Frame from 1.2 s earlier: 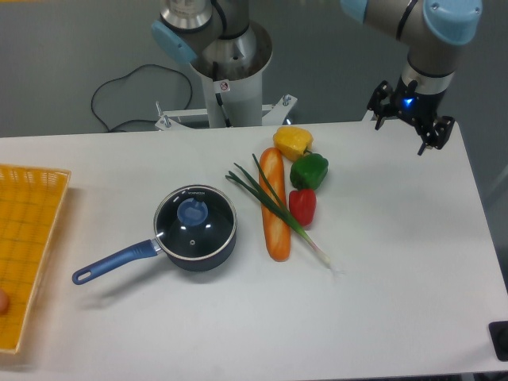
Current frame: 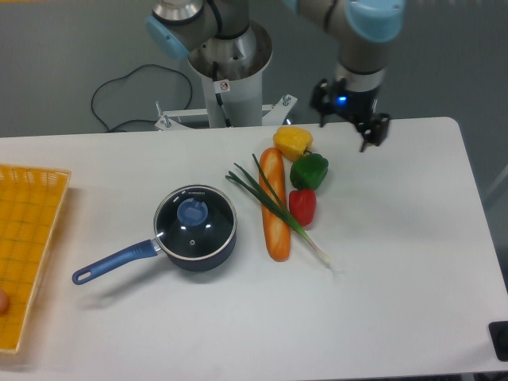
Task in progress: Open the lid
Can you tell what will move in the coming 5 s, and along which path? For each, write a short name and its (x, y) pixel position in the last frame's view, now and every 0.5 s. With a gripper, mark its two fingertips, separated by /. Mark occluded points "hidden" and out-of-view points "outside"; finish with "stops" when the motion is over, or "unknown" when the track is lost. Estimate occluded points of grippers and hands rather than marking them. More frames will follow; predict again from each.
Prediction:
gripper: (364, 145)/(326, 122) (310, 161)/(271, 141) (261, 181)/(222, 162) (243, 194)/(202, 179) (227, 203)/(186, 190) (219, 210)/(179, 197) (213, 216)/(173, 203) (213, 217)/(173, 204) (213, 218)/(174, 206) stops

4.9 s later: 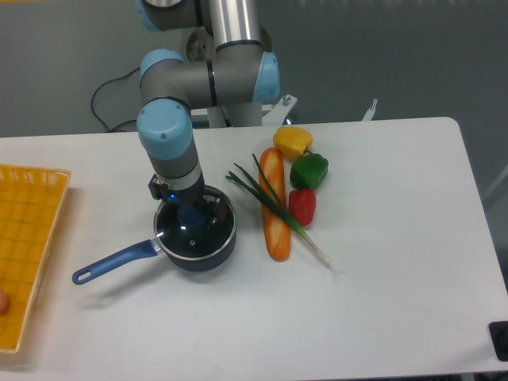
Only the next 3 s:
glass lid with blue knob: (194, 222) (194, 222) (194, 222) (195, 222) (201, 221) (218, 219) (242, 217)
gripper: (213, 220)/(176, 208) (211, 221)/(177, 210) (209, 221)/(180, 211) (206, 220)/(182, 213) (212, 217)/(188, 210) (231, 212)/(206, 204) (257, 211)/(233, 201)

